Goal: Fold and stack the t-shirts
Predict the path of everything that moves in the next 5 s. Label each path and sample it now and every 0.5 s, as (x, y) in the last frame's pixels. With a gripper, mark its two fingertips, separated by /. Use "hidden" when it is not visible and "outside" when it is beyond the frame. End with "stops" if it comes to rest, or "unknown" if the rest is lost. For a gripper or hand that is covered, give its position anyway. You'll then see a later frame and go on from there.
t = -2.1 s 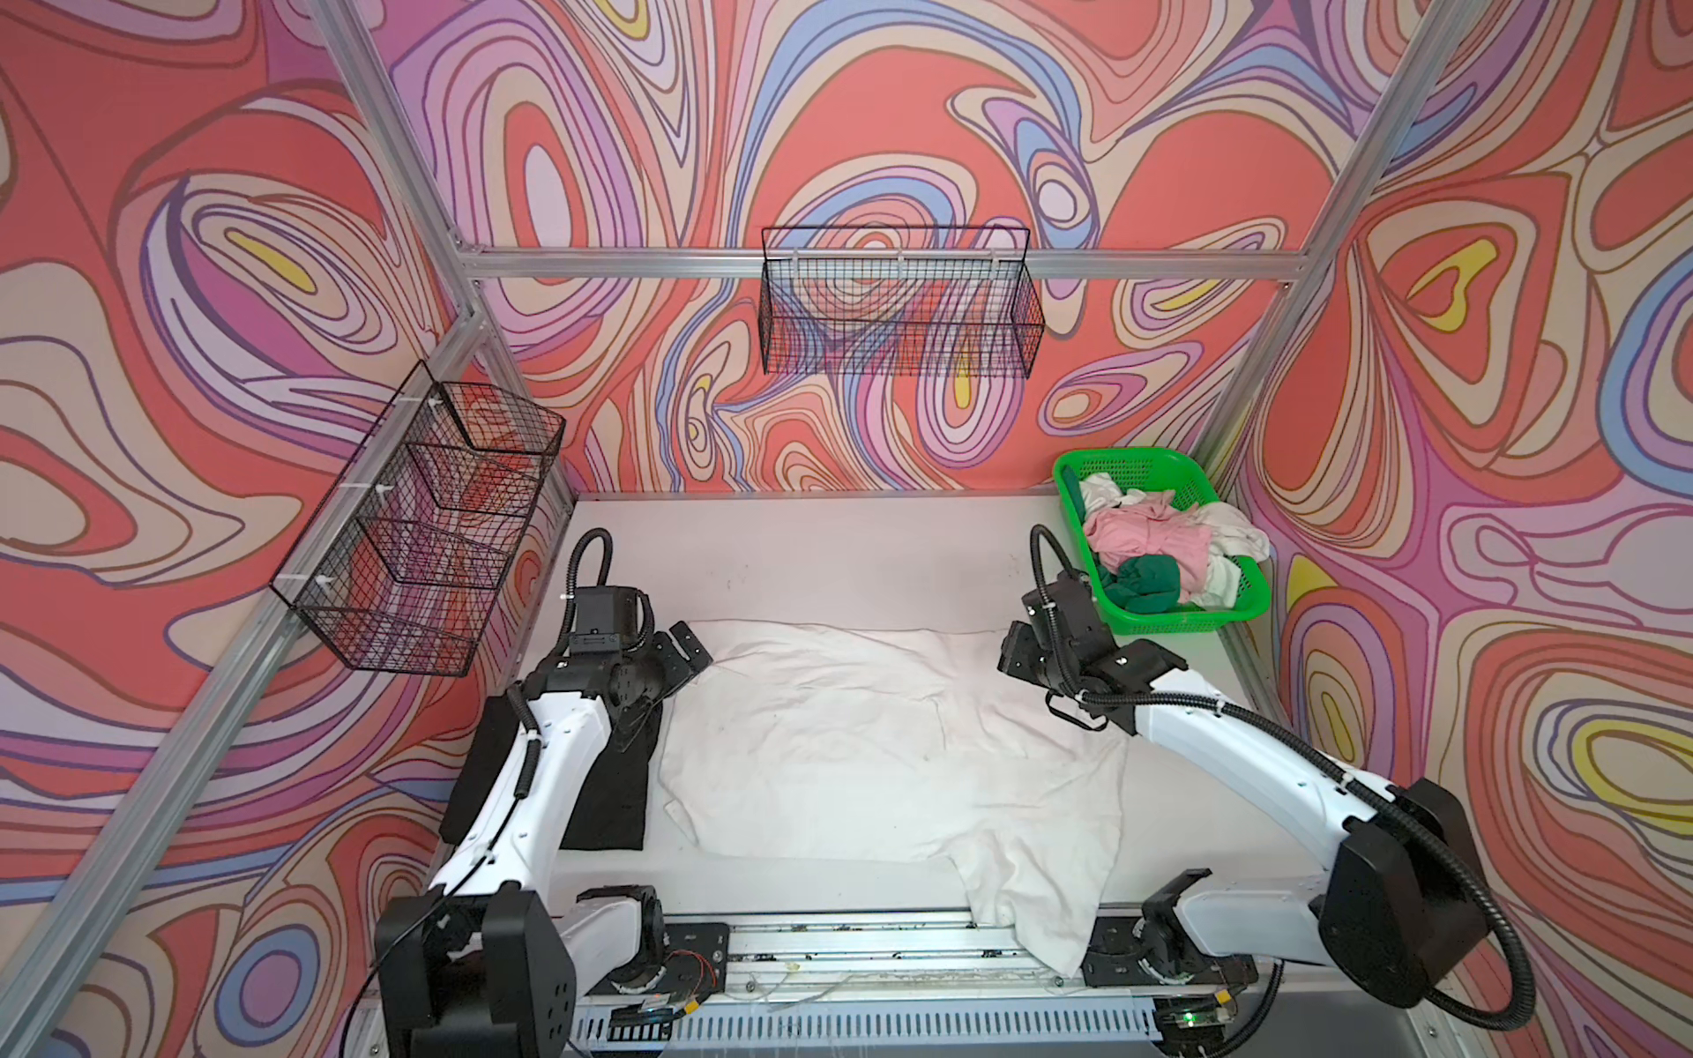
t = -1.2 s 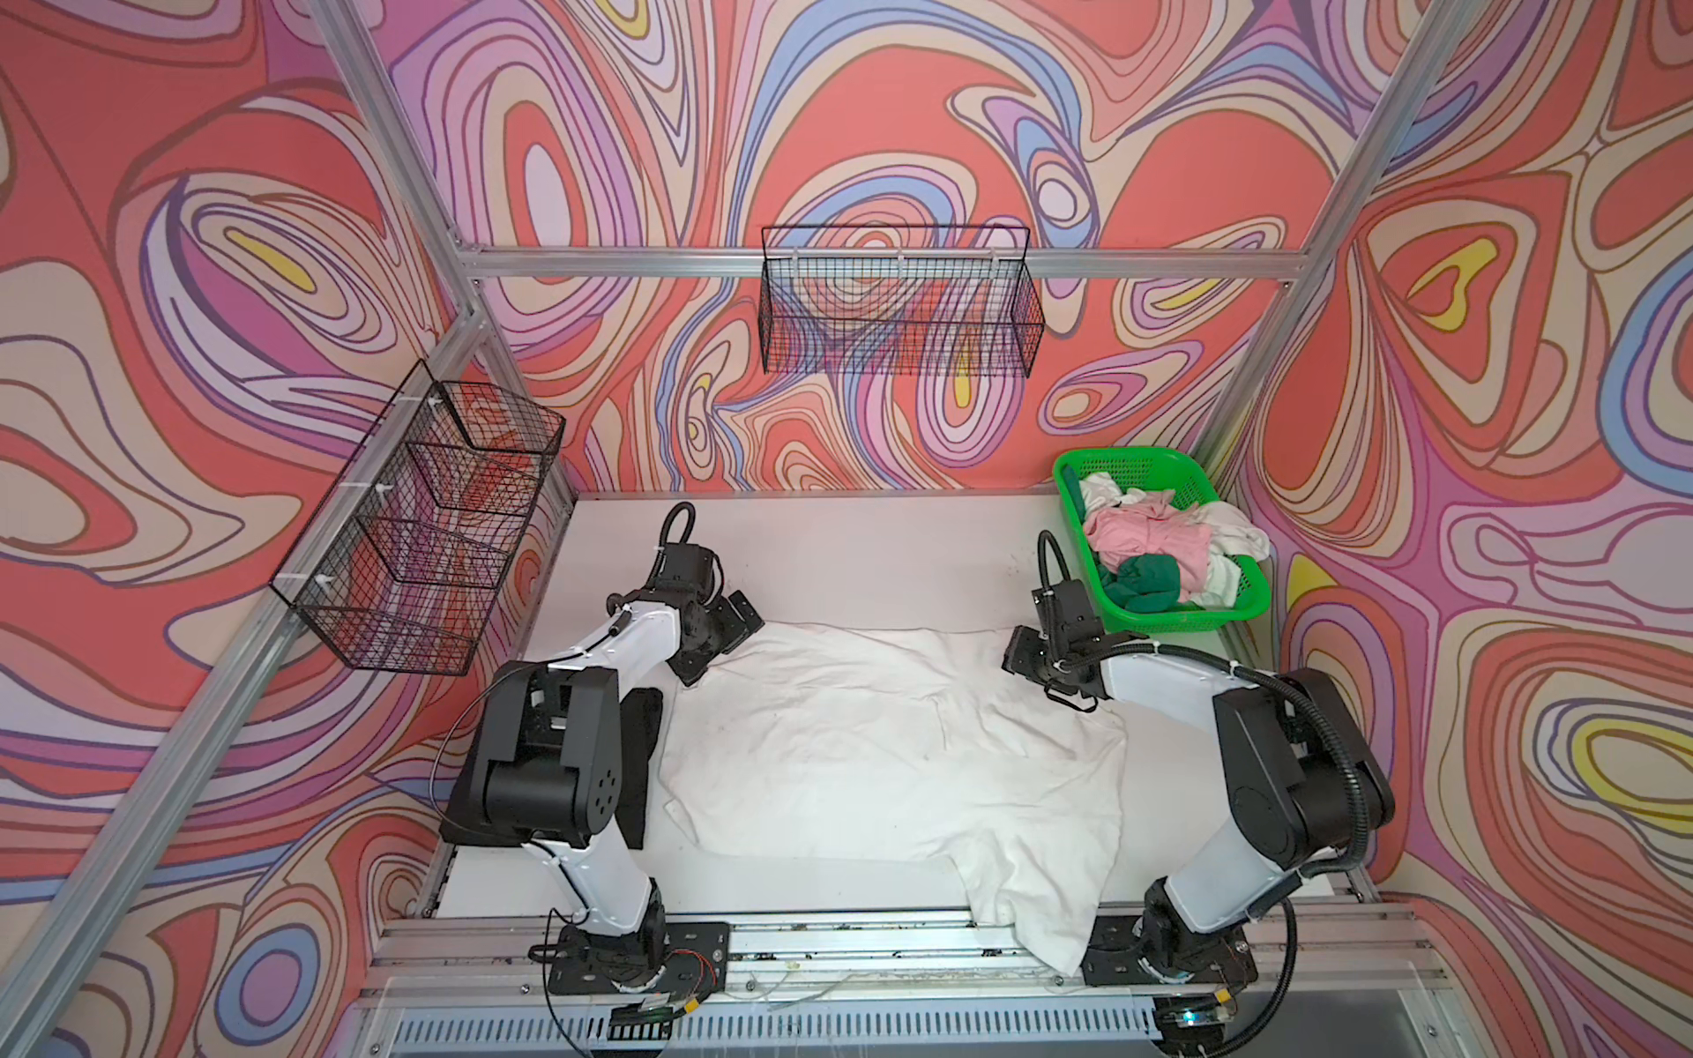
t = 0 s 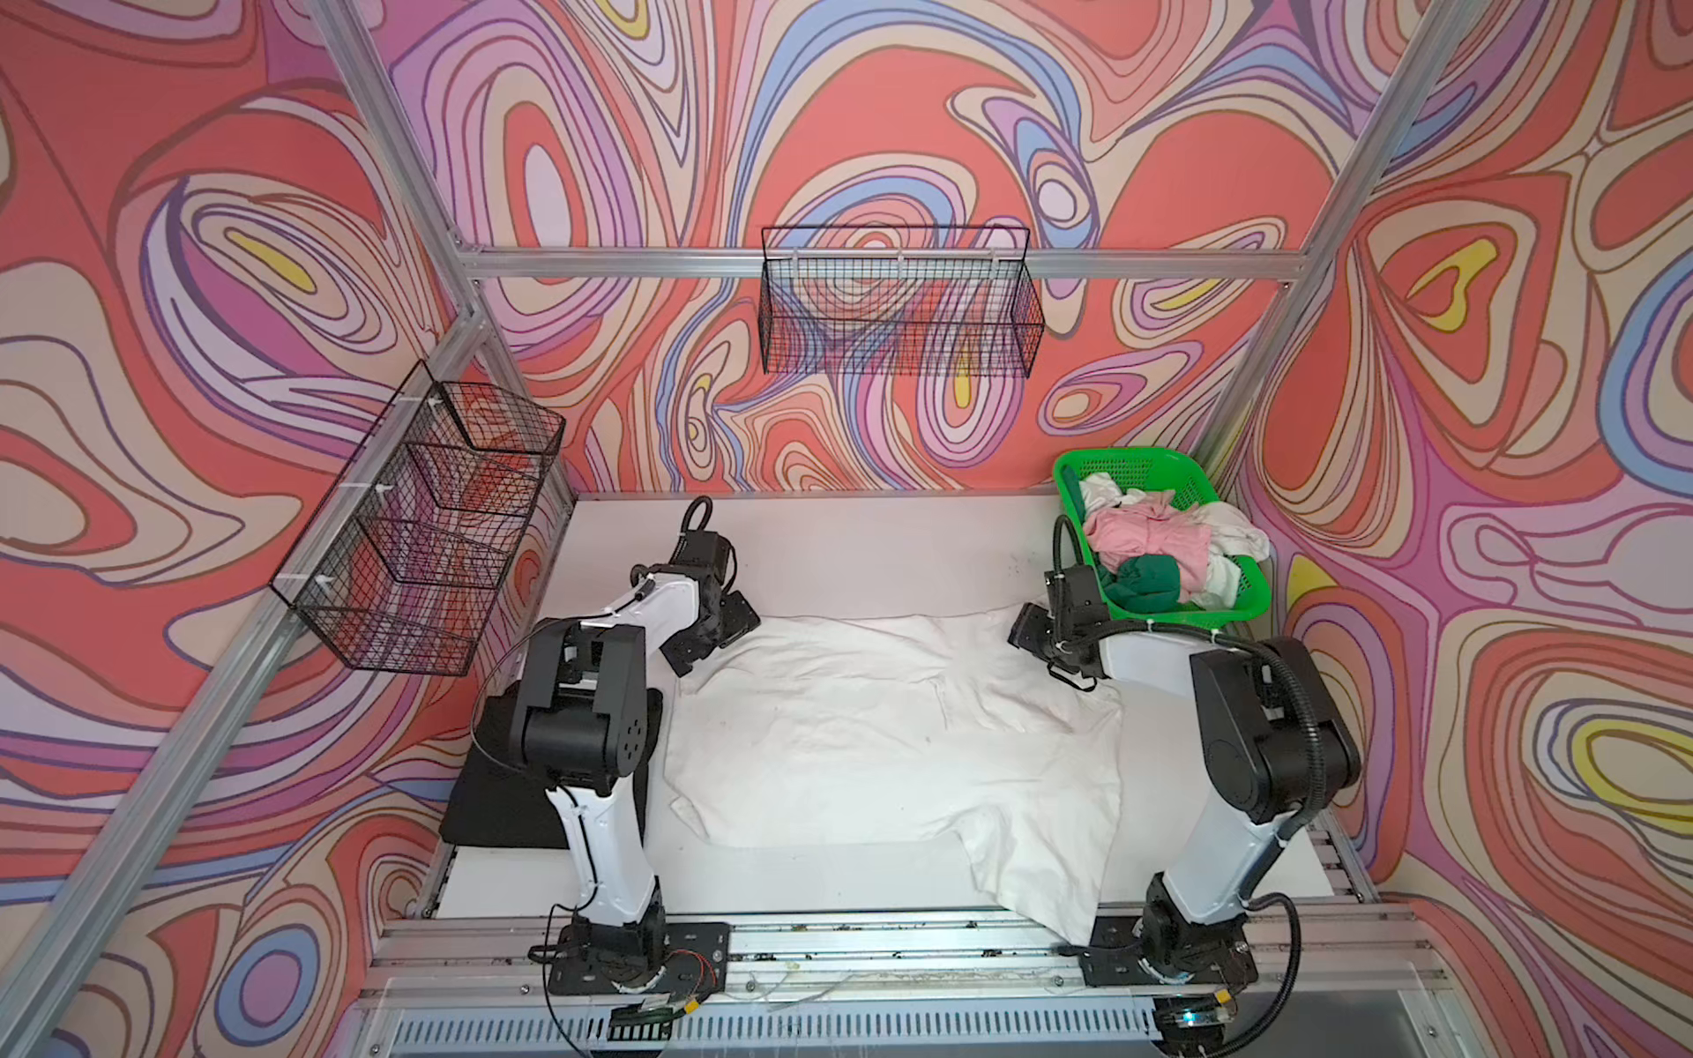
robot's left gripper: (692, 661)/(742, 628) (685, 638)/(736, 607) (732, 622)/(778, 584) (735, 660)/(780, 622) (728, 637)/(774, 602) (707, 601)/(756, 559) (663, 759)/(704, 699) (652, 806)/(671, 772) (658, 816)/(675, 788) (658, 790)/(678, 760) (664, 771)/(680, 746)
robot's right gripper: (1014, 629)/(1048, 646) (1009, 623)/(1043, 640) (1008, 638)/(1042, 655) (1009, 648)/(1043, 666) (1008, 632)/(1042, 651) (1026, 592)/(1069, 615) (1031, 703)/(1087, 729) (1036, 735)/(1092, 761) stops

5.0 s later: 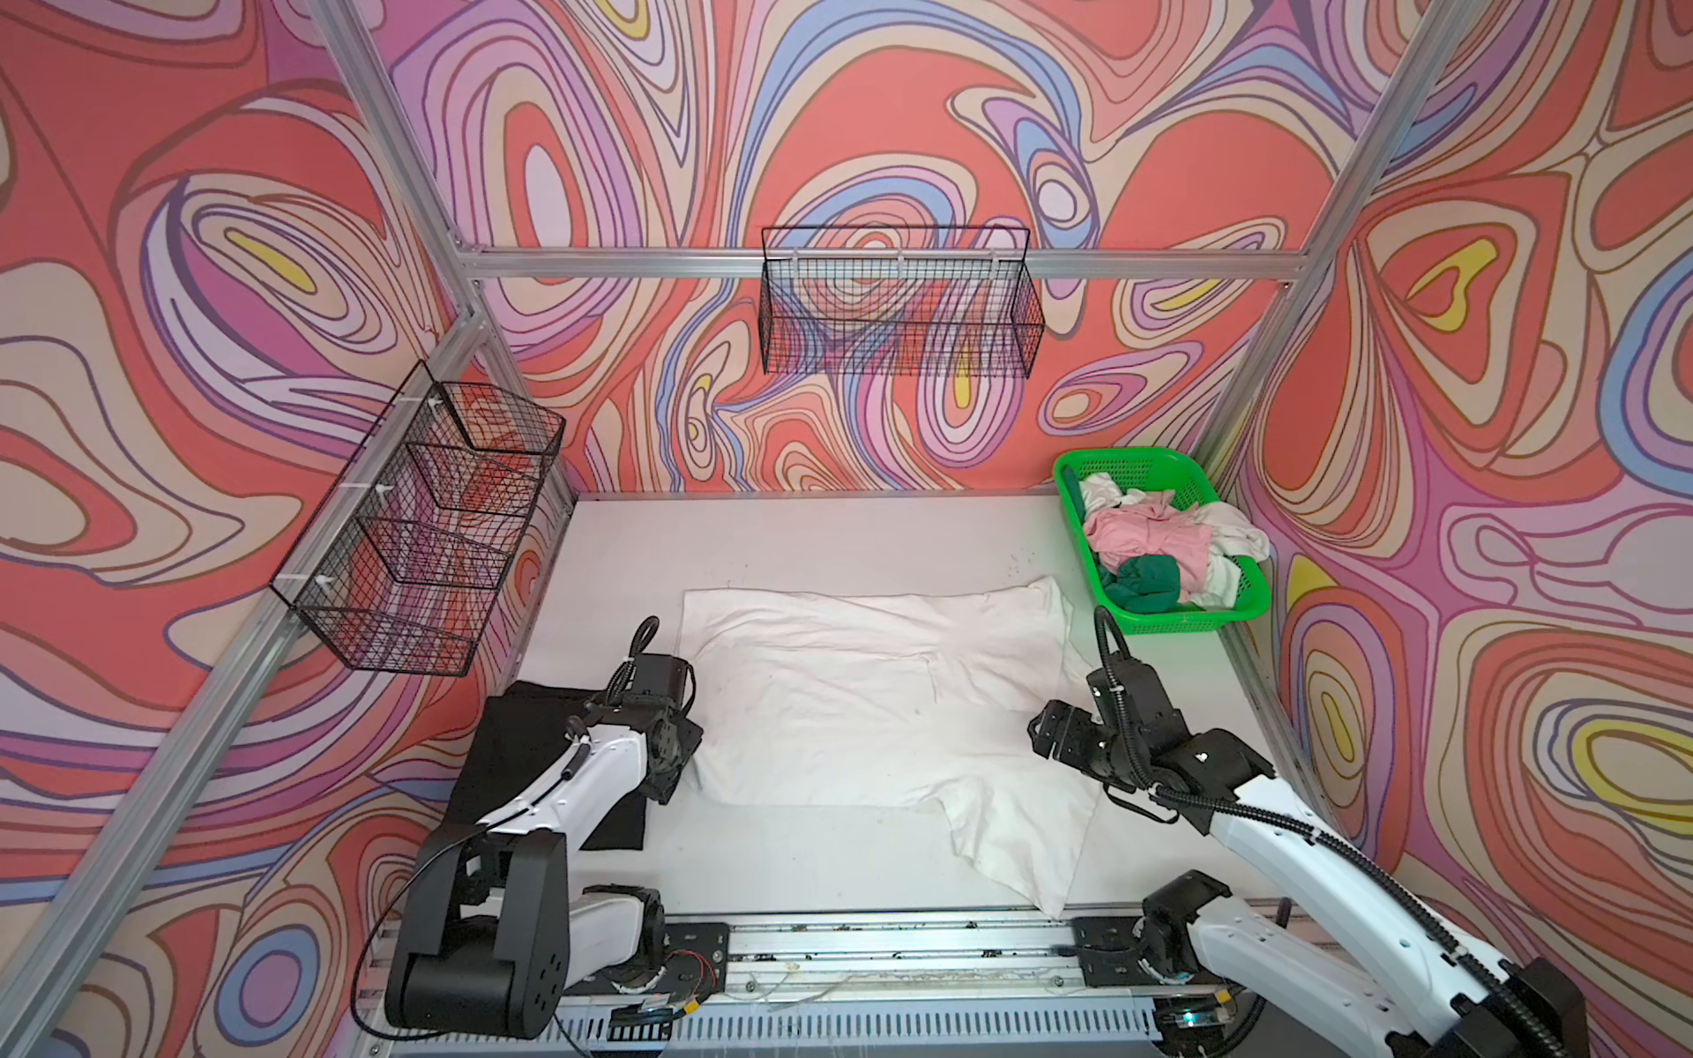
robot's left gripper: (664, 771)/(680, 746) (670, 768)/(682, 751) (670, 767)/(678, 757) (676, 764)/(676, 763) (671, 757)/(671, 756) (658, 759)/(658, 759) (649, 763)/(649, 763) (647, 764)/(647, 764) (645, 766)/(646, 765) (645, 766)/(645, 766) (646, 742)/(646, 742)
robot's right gripper: (1030, 726)/(1085, 750) (1030, 727)/(1085, 750) (1030, 726)/(1085, 750) (1030, 726)/(1085, 750) (997, 759)/(1056, 765) (967, 872)/(1025, 846) (979, 887)/(1031, 861) (998, 891)/(1028, 875) (1005, 870)/(1005, 870) (995, 804)/(995, 804) (1016, 711)/(1016, 711)

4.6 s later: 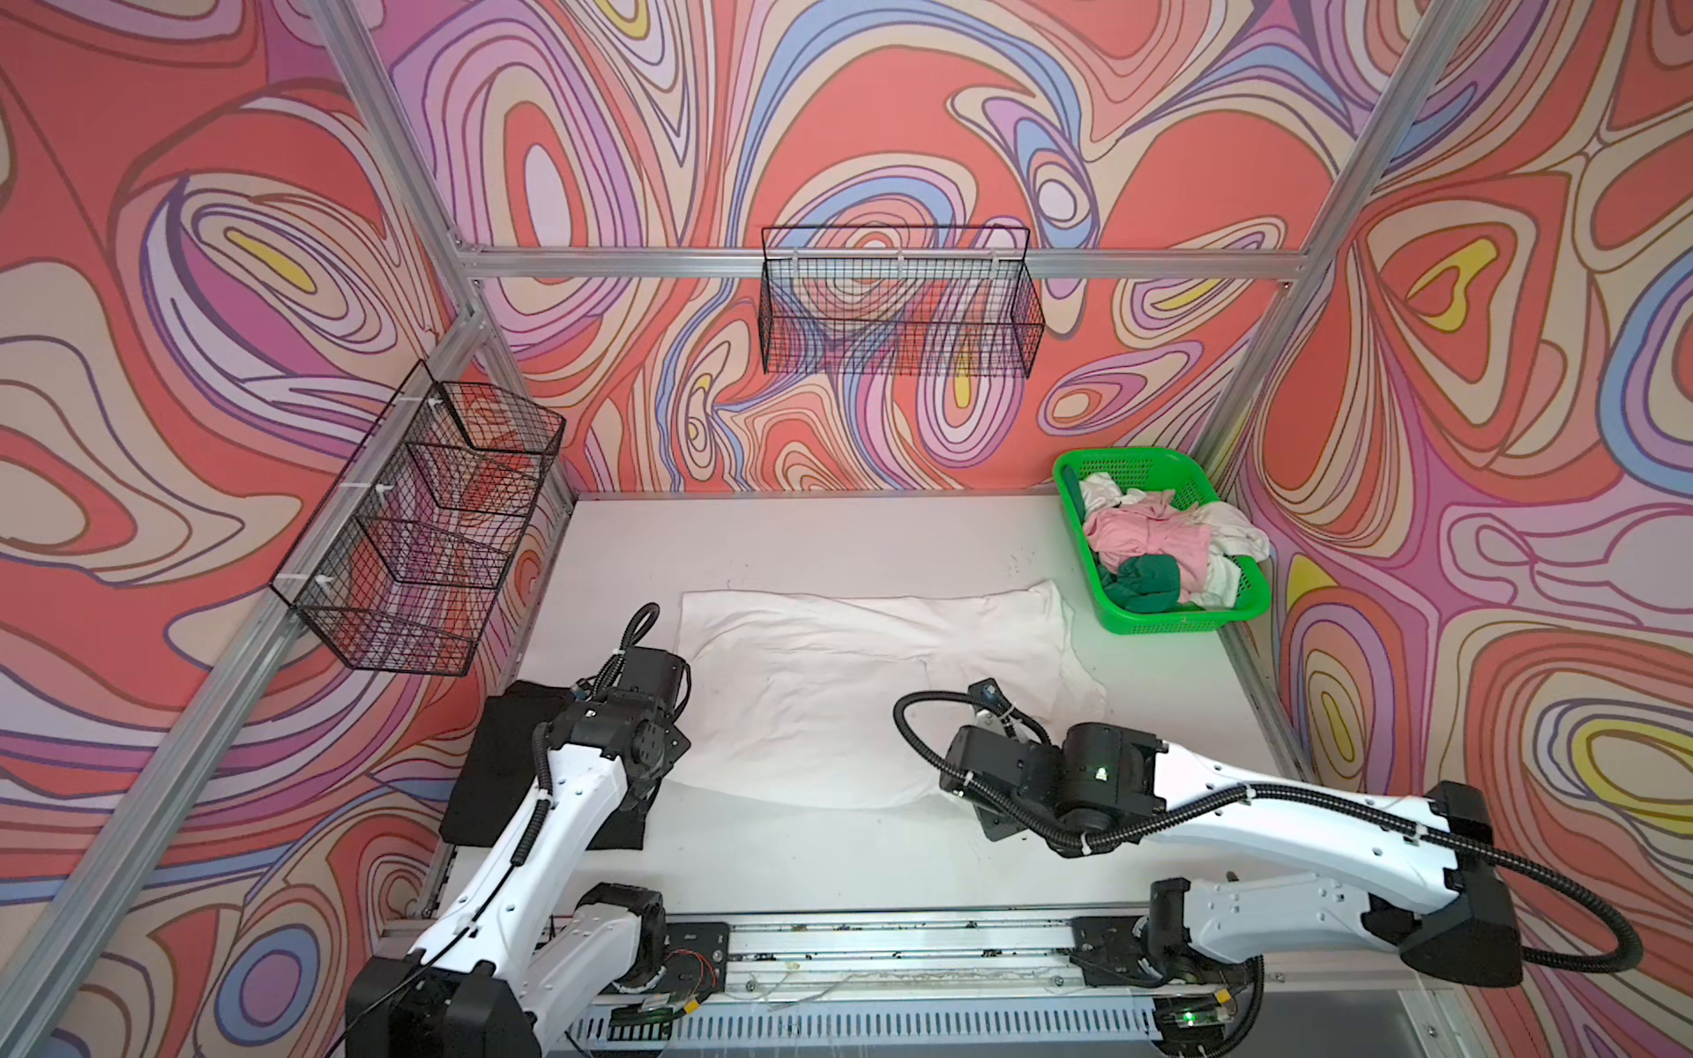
white t-shirt: (889, 701) (883, 688) (879, 676) (880, 670) stops
robot's left gripper: (645, 765)/(645, 765) (647, 739)/(648, 739) (655, 711)/(655, 711) (665, 689)/(665, 688) (671, 682)/(671, 682) (671, 675)/(672, 675) (668, 670)/(668, 670) (673, 669)/(673, 669) (659, 662)/(686, 642) (659, 685)/(696, 654) (669, 719)/(707, 689)
robot's right gripper: (997, 782)/(997, 782) (1019, 700)/(1019, 700) (1027, 669)/(1027, 669) (1026, 647)/(1026, 647) (1025, 633)/(1025, 633) (1023, 627)/(1023, 627) (1033, 621)/(1033, 621) (1028, 620)/(1028, 620) (1027, 622)/(1027, 622) (1012, 603)/(1012, 603) (994, 591)/(994, 591)

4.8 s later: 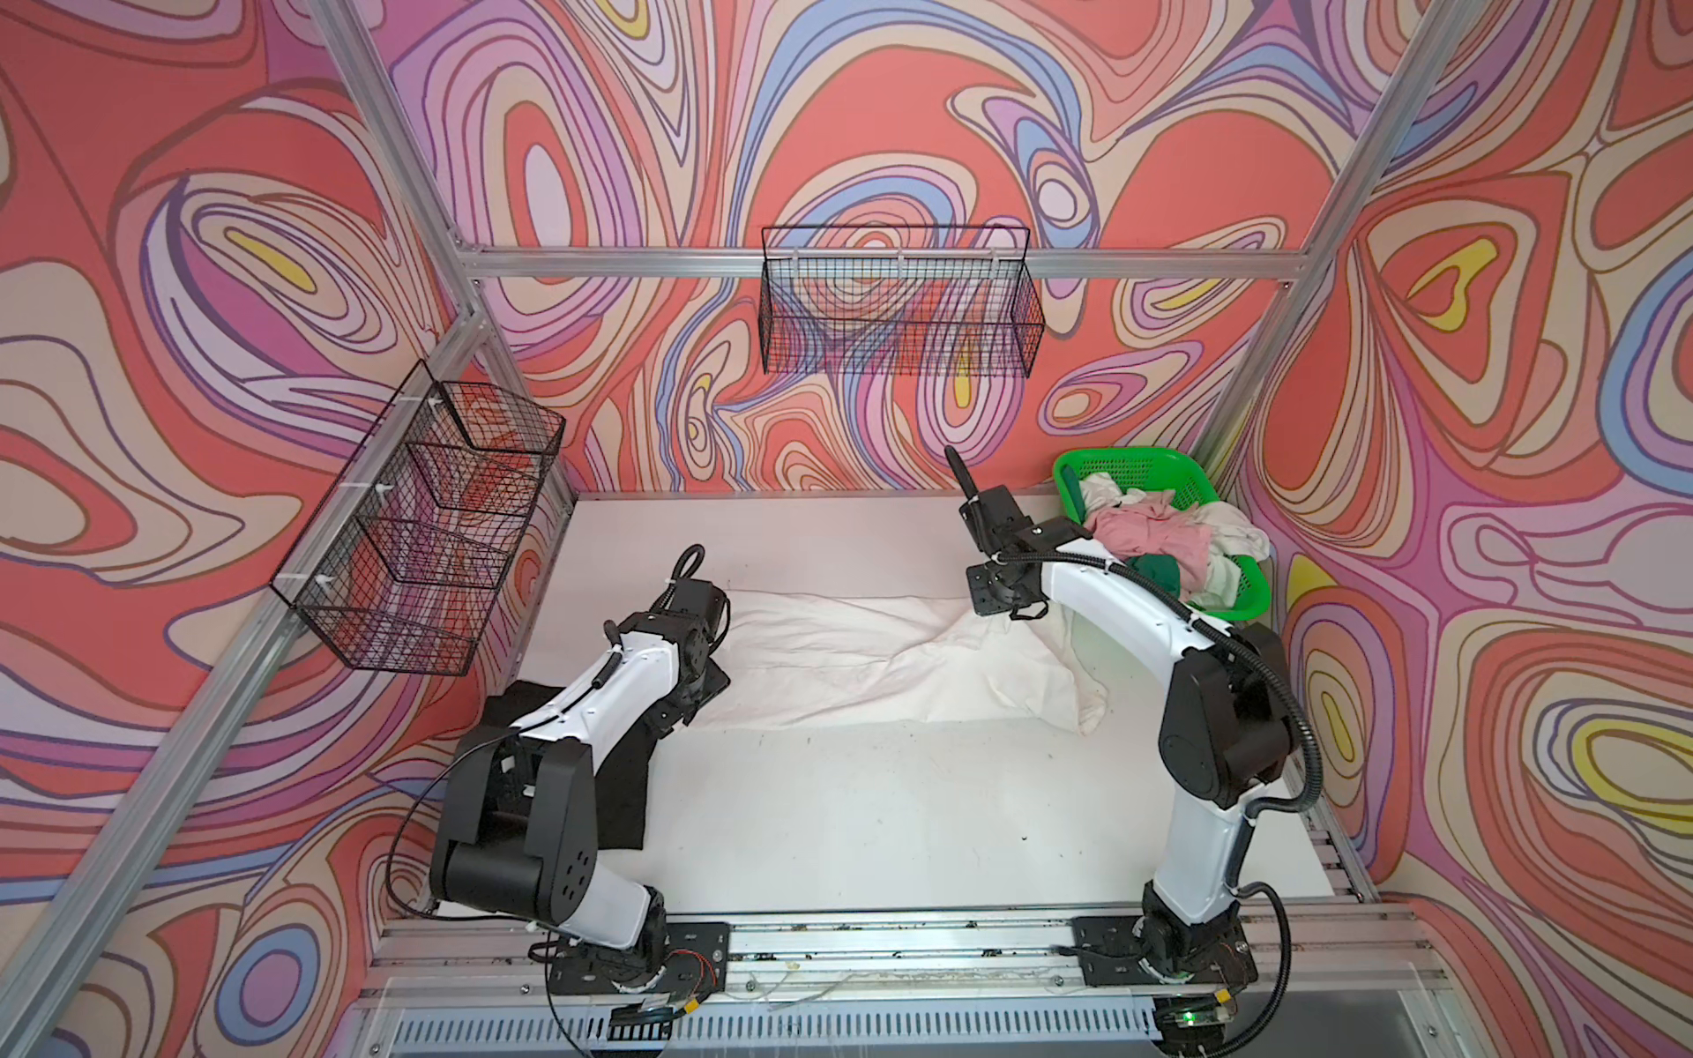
robot's right gripper: (1002, 595)/(1002, 595) (988, 596)/(988, 596) (979, 603)/(979, 603) (963, 599)/(984, 593) (946, 615)/(975, 616) (940, 634)/(966, 639) (927, 612)/(939, 614) (886, 623)/(909, 625) (935, 614)/(960, 617) (892, 628)/(915, 631) (936, 601)/(959, 601)

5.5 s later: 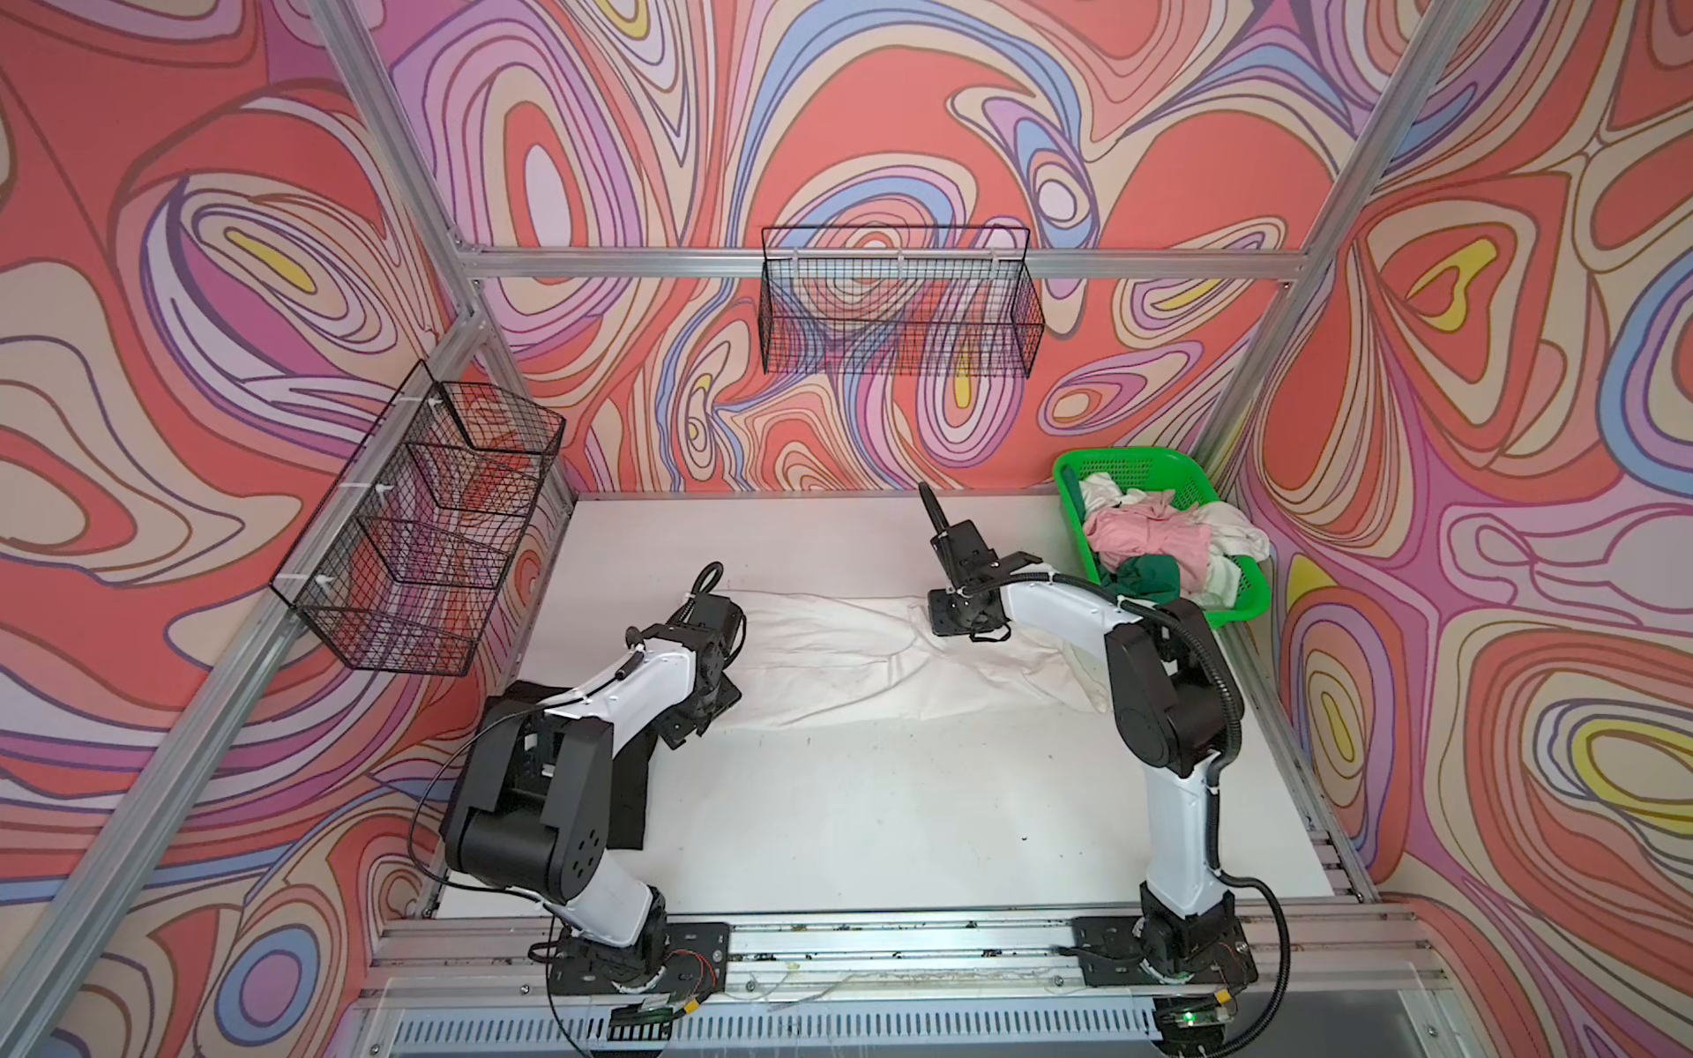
robot's right gripper: (938, 622)/(959, 620) (942, 616)/(951, 615) (958, 617)/(958, 617) (996, 606)/(996, 606) (1005, 587)/(1005, 587) (1002, 584)/(1029, 584) (962, 642)/(988, 642) (972, 623)/(994, 625) (1011, 594)/(1032, 595) (1012, 640)/(1035, 647) (1056, 686)/(1080, 699)

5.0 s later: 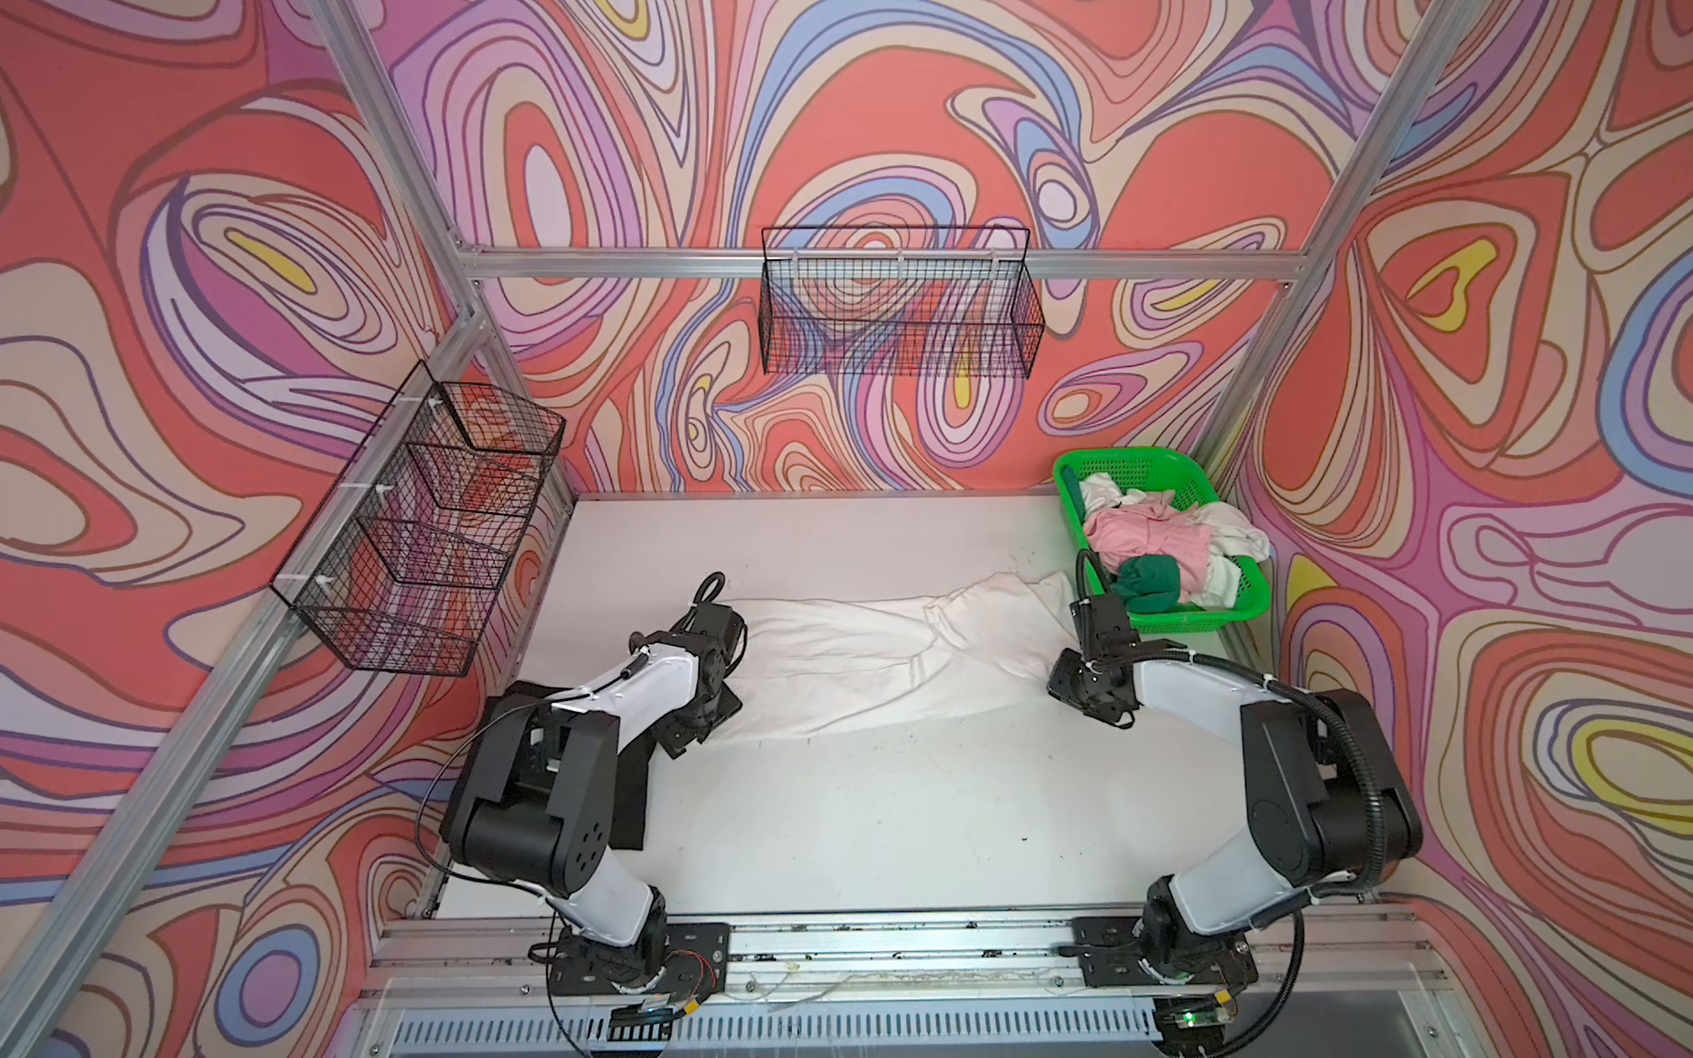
white t-shirt: (889, 656) (892, 656) (882, 662) (842, 663) (834, 661) (827, 659) (827, 658) (842, 651) (857, 669) (868, 698) (868, 719)
robot's left gripper: (676, 742)/(713, 714) (687, 747)/(726, 719) (692, 756)/(730, 728) (711, 816)/(752, 787) (737, 828)/(785, 802) (685, 695)/(738, 679) (688, 710)/(736, 696) (713, 730)/(757, 712) (765, 786)/(811, 766) (818, 839)/(867, 818) (792, 867)/(856, 840)
robot's right gripper: (1056, 686)/(1080, 699) (1032, 627)/(1064, 641) (965, 620)/(995, 630) (908, 586)/(938, 588) (892, 582)/(922, 581) (922, 586)/(955, 588) (931, 610)/(964, 614) (937, 582)/(967, 588) (919, 562)/(948, 565) (910, 577)/(940, 578) (926, 572)/(958, 574)

